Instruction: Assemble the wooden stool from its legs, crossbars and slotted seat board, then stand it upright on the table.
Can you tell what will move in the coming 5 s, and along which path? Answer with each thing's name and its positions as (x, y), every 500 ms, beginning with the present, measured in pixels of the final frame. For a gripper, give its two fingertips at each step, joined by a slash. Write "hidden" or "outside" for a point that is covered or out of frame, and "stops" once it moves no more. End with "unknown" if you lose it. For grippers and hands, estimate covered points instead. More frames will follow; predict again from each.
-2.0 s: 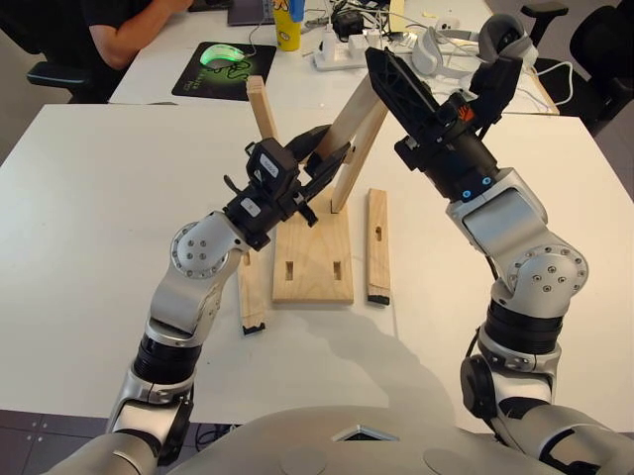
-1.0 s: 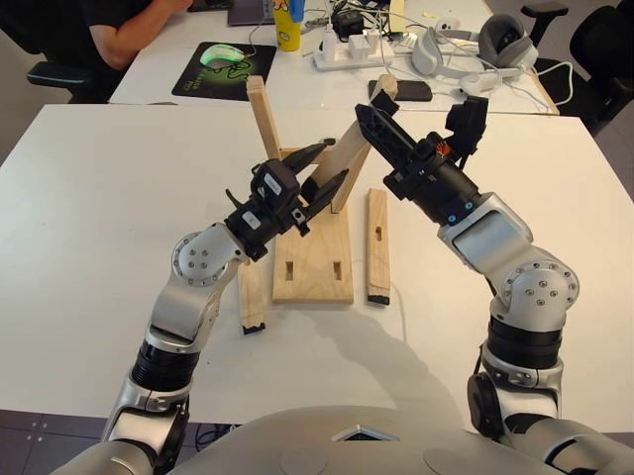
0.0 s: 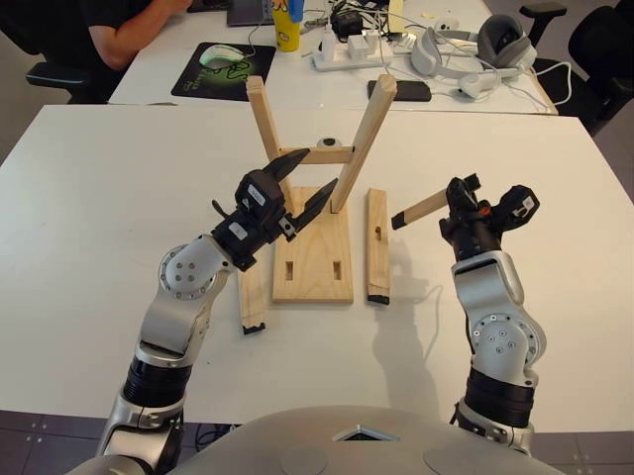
short wooden crossbar with black ends: (434, 203) (421, 210) (414, 216) (409, 212) (391, 207) (404, 212) (411, 218) (411, 215) (409, 211) (407, 208) (406, 206)
slotted wooden leg with black tip: (378, 245) (378, 245) (379, 245) (380, 244) (380, 244) (388, 246) (395, 246) (397, 243) (398, 240) stops
left gripper: (310, 149)/(338, 178) (313, 149)/(339, 179) (315, 148)/(340, 178) (314, 146)/(340, 175) (310, 139)/(337, 168) (314, 141)/(342, 169) (323, 140)/(349, 169) (323, 136)/(350, 166) (320, 132)/(348, 163) (319, 131)/(348, 162) (317, 138)/(346, 166)
right gripper: (452, 183)/(460, 179) (437, 191)/(445, 187) (429, 197)/(437, 193) (421, 190)/(430, 186) (394, 182)/(405, 179) (410, 187)/(422, 185) (417, 194)/(429, 193) (415, 193)/(427, 192) (412, 189)/(424, 188) (406, 191)/(420, 190) (394, 214)/(410, 213)

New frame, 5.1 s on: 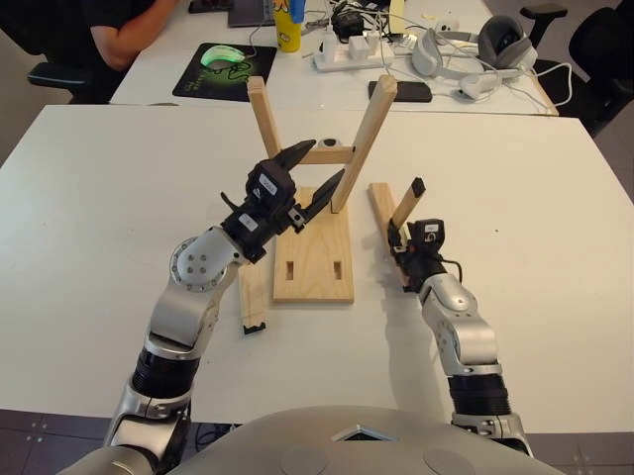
left gripper: (316, 141)/(345, 168) (312, 141)/(340, 168) (295, 142)/(327, 165) (297, 140)/(330, 163) (298, 137)/(330, 159) (298, 136)/(330, 158) (297, 142)/(330, 163) (297, 141)/(329, 163) (299, 142)/(330, 165) (299, 145)/(330, 167) (292, 144)/(324, 166)
right gripper: (390, 222)/(406, 222) (398, 195)/(423, 189) (416, 142)/(437, 137) (420, 99)/(430, 99) (409, 117)/(418, 116) (413, 107)/(422, 106) (485, 0)/(497, 0) (479, 2)/(488, 2) (414, 114)/(422, 113) (450, 134)/(459, 134) (432, 180)/(441, 179)

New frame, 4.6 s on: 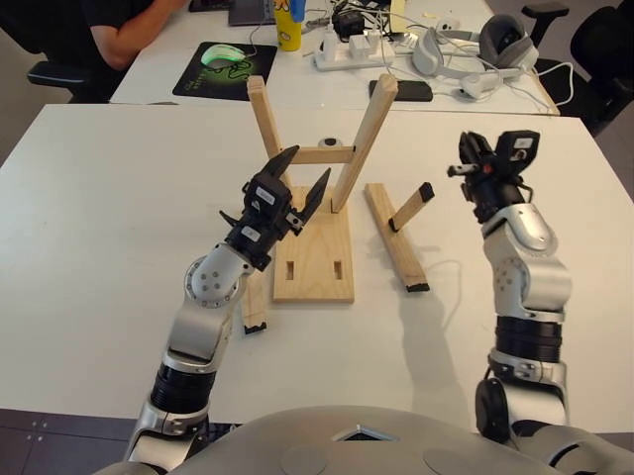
short wooden crossbar with black ends: (411, 208) (411, 208) (410, 208) (409, 208) (415, 199) (490, 123) (498, 60) (448, 70) (420, 138) (412, 154) (407, 166)
slotted wooden leg with black tip: (396, 237) (396, 237) (395, 237) (395, 237) (399, 230) (447, 144) (423, 87) (358, 102) (336, 149) (331, 168) (329, 180)
left gripper: (299, 145)/(330, 167) (291, 144)/(322, 165) (282, 143)/(315, 163) (286, 138)/(318, 160) (235, 122)/(268, 136) (200, 99)/(233, 106) (235, 71)/(259, 74) (288, 69)/(305, 72) (298, 95)/(318, 99) (289, 98)/(310, 102) (288, 115)/(309, 122)
right gripper: (463, 133)/(473, 133) (424, 192)/(434, 190) (386, 250)/(395, 248) (385, 256)/(393, 253) (392, 246)/(402, 243) (434, 171)/(453, 172) (417, 127)/(441, 127) (365, 150)/(388, 143) (348, 206)/(366, 193) (345, 222)/(362, 207) (344, 233)/(358, 215)

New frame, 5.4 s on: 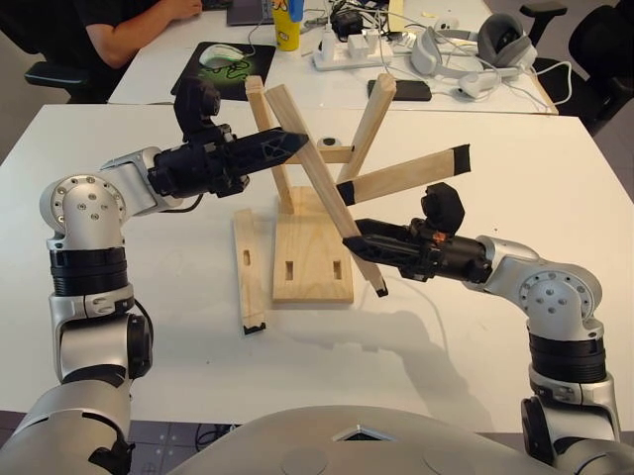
short wooden crossbar with black ends: (403, 176) (384, 164) (365, 153) (352, 172) (339, 200) (327, 228) (328, 234) (329, 240) (330, 250) (331, 258) (330, 259)
slotted wooden leg with black tip: (328, 190) (307, 172) (286, 154) (279, 170) (274, 194) (269, 218) (270, 223) (271, 228) (271, 239) (272, 248) (272, 249)
wooden stool seat with two joined legs: (316, 205) (316, 205) (316, 205) (316, 205) (316, 205) (316, 205) (316, 207) (317, 208) (319, 211) (324, 216) (324, 217)
left gripper: (287, 130)/(308, 139) (269, 109)/(291, 129) (251, 89)/(274, 119) (251, 111)/(270, 142) (255, 144)/(270, 174) (260, 176)/(270, 206) (260, 184)/(271, 215) (260, 191)/(272, 224) (261, 209)/(272, 243) (261, 221)/(273, 255) (261, 226)/(272, 263)
right gripper: (343, 241)/(356, 222) (356, 261)/(367, 242) (369, 281)/(378, 262) (358, 291)/(369, 266) (340, 298)/(354, 265) (323, 305)/(339, 264) (322, 307)/(334, 266) (321, 308)/(329, 267) (322, 311)/(329, 270) (325, 314)/(332, 273) (326, 315)/(333, 274)

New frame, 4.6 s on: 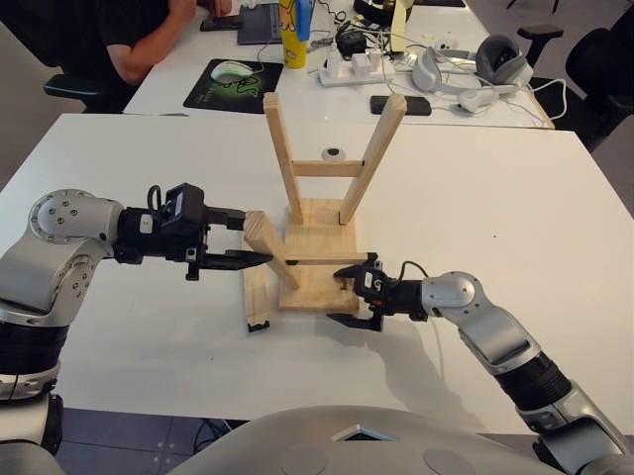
short wooden crossbar with black ends: (331, 259) (330, 259) (329, 258) (329, 258) (329, 258) (330, 258) (327, 258) (317, 254) (309, 245) (304, 230) (305, 226)
slotted wooden leg with black tip: (272, 249) (272, 249) (271, 249) (270, 249) (270, 249) (270, 249) (265, 250) (255, 246) (248, 237) (245, 223) (246, 219)
wooden stool seat with two joined legs: (325, 217) (324, 217) (323, 217) (323, 217) (323, 217) (323, 217) (320, 214) (314, 211) (309, 206) (306, 195) (306, 193)
left gripper: (262, 224)/(273, 257) (260, 227)/(272, 265) (259, 230)/(270, 272) (249, 233)/(260, 282) (255, 237)/(265, 291) (244, 228)/(251, 281) (228, 190)/(238, 241) (244, 109)/(249, 148) (255, 58)/(258, 89) outside (312, 145)/(314, 150)
right gripper: (326, 315)/(333, 274) (326, 315)/(332, 274) (325, 315)/(332, 274) (325, 315)/(332, 274) (321, 314)/(332, 273) (325, 307)/(340, 271) (326, 284)/(346, 263) (320, 271)/(330, 260) (316, 259)/(318, 255) (313, 248)/(315, 244) (313, 245)/(315, 241)

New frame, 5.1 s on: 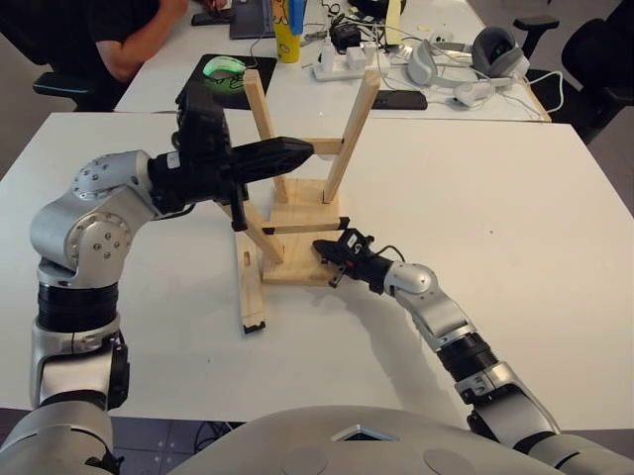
short wooden crossbar with black ends: (305, 226) (303, 227) (302, 229) (302, 229) (301, 229) (301, 229) (300, 229) (299, 230) (300, 230) (308, 234) (328, 244)
slotted wooden leg with black tip: (247, 219) (246, 220) (246, 223) (246, 223) (245, 223) (245, 223) (244, 223) (243, 224) (243, 224) (251, 231) (271, 248)
slotted wooden leg with black tip: (250, 271) (250, 271) (250, 271) (250, 271) (250, 271) (250, 271) (239, 270) (221, 267) (217, 272) (210, 267) (194, 254)
wooden stool seat with two joined legs: (306, 193) (304, 193) (302, 195) (302, 195) (301, 195) (301, 195) (300, 195) (299, 195) (300, 195) (303, 199) (310, 207)
left gripper: (312, 145)/(314, 150) outside (328, 72)/(330, 77) (196, 160)/(206, 167) (229, 209)/(236, 217) (245, 237)/(251, 244) (242, 244)/(247, 250) (227, 237)/(231, 242) (229, 256)/(233, 262) (222, 253)/(224, 259) (209, 241)/(211, 248)
right gripper: (313, 244)/(315, 240) (311, 244)/(313, 240) (312, 246)/(314, 242) (311, 246)/(313, 242) (310, 246)/(312, 242) (310, 246)/(312, 242) (310, 246)/(312, 242) (309, 246)/(311, 242) (309, 247)/(312, 243) (318, 251)/(327, 242) (335, 258)/(358, 237)

